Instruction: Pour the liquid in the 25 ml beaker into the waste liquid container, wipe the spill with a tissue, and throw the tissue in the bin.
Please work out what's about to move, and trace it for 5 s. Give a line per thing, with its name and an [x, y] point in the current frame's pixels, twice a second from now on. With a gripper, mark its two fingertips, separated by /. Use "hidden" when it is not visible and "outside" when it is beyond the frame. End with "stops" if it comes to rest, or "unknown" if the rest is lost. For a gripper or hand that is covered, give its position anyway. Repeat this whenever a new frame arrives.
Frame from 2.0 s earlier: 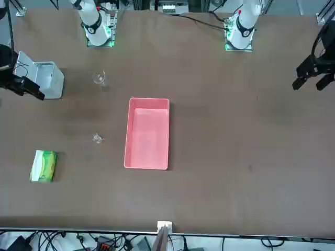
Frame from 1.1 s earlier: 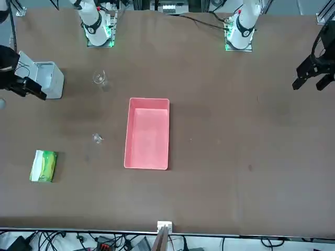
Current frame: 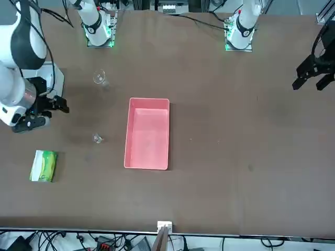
left gripper: [69, 110]/[59, 110] [70, 113]/[57, 119] [71, 112]/[59, 126] [73, 110]/[63, 127] [73, 107]/[65, 126] [73, 108]/[67, 127] [76, 112]/[71, 132] [79, 119]/[75, 137] [81, 122]/[78, 140] [83, 125]/[81, 143] [87, 127]/[84, 145]

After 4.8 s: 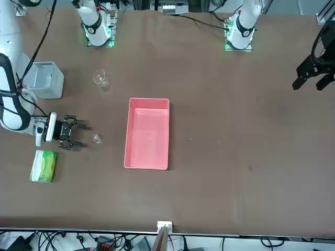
left gripper: [85, 127]/[83, 144] [88, 127]/[85, 146] [90, 128]/[87, 146] [92, 128]/[90, 146] [94, 129]/[92, 147] [96, 129]/[94, 147] [97, 129]/[96, 147] [99, 129]/[98, 147] stops

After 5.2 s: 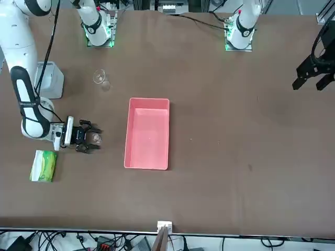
small glass beaker: [97, 139] [97, 139] [97, 139] [97, 139] [97, 139] [97, 139] [97, 139] [97, 139] [96, 140] [93, 144] [93, 144]
left gripper: [101, 131]/[100, 147] [101, 131]/[100, 147] [101, 131]/[100, 147] [101, 132]/[100, 147] [102, 132]/[100, 146] [102, 132]/[101, 146] [102, 133]/[101, 145] [102, 134]/[101, 145] [101, 135]/[100, 146] [98, 140]/[96, 151] [98, 139]/[96, 151]

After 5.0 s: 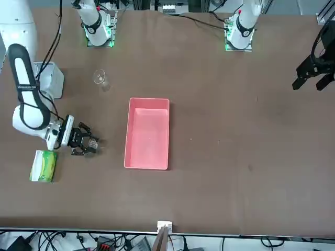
small glass beaker: [93, 144] [98, 145] [100, 145] [100, 143] [105, 140] [108, 138] [110, 137] [114, 136] [114, 136] [118, 138] hidden
left gripper: [98, 139]/[96, 151] [103, 140]/[101, 152] [105, 140]/[102, 153] [105, 139]/[102, 152] [110, 135]/[107, 148] [113, 134]/[110, 146] [115, 132]/[112, 145] [117, 131]/[115, 144] [118, 130]/[115, 143] [121, 132]/[118, 144] [122, 132]/[118, 144]

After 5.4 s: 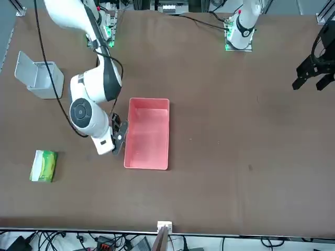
left gripper: [122, 133]/[119, 144] [125, 132]/[121, 143] [127, 130]/[123, 142] [130, 129]/[126, 140] [132, 127]/[129, 138] [136, 124]/[132, 135] [139, 120]/[135, 131] [139, 117]/[135, 129] [138, 116]/[134, 128] [139, 113]/[135, 124] [140, 110]/[136, 122]

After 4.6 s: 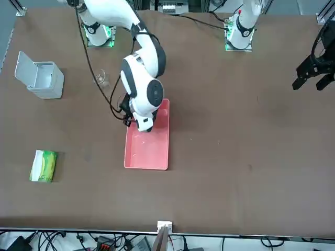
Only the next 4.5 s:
small glass beaker: hidden hidden hidden hidden hidden hidden hidden [99, 124] [84, 129] [82, 136]
left gripper: [139, 112]/[136, 123] [140, 110]/[136, 122] [140, 110]/[136, 121] [140, 110]/[136, 122] [141, 111]/[137, 122] [142, 110]/[139, 122] [124, 110]/[119, 125] [105, 118]/[98, 133] [91, 123]/[86, 138] [89, 130]/[86, 144]

